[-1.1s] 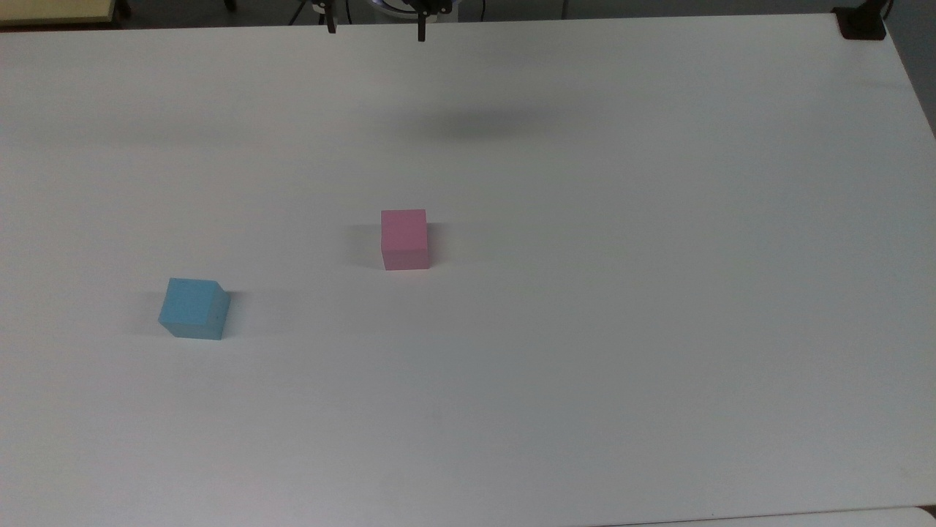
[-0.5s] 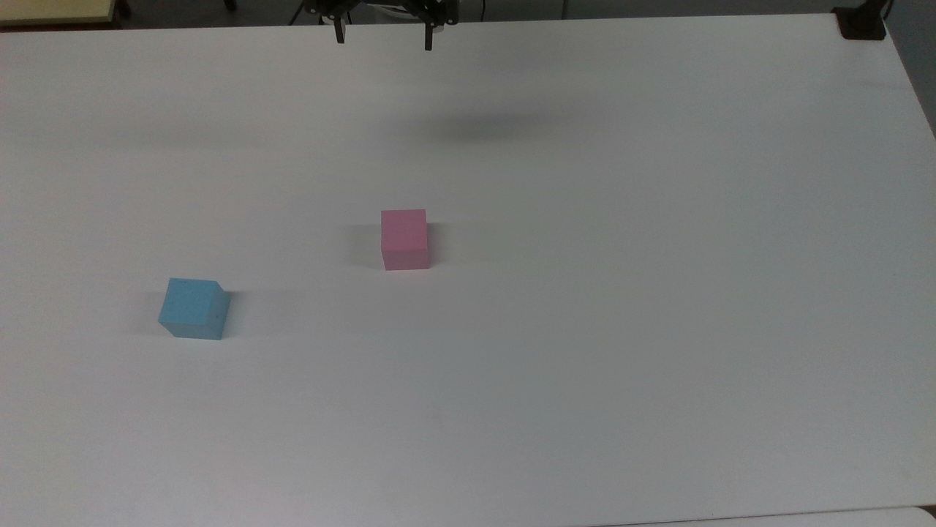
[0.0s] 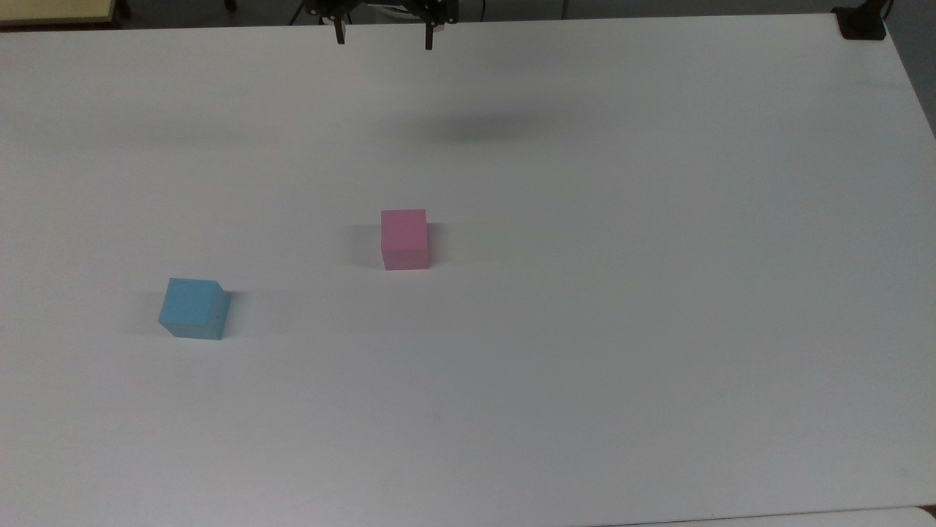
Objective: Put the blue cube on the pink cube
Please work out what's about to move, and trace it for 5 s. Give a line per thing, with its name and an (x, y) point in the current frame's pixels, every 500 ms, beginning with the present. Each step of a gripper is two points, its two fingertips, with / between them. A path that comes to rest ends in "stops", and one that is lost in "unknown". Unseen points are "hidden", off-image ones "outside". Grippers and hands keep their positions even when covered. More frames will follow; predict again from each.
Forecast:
blue cube: (195, 309) (195, 309) (195, 309) (197, 314) (202, 323) (202, 325) (195, 319) (249, 268) (388, 194) (416, 206) (404, 215)
gripper: (345, 40)/(424, 45) (246, 121)/(324, 133) (139, 209)/(211, 231) (127, 266)/(195, 287) (141, 280)/(209, 300) (168, 294)/(235, 310) (183, 320)/(229, 330) (200, 251)/(246, 257) (380, 191)/(423, 186) (388, 212)/(429, 207) (377, 218)/(421, 213)

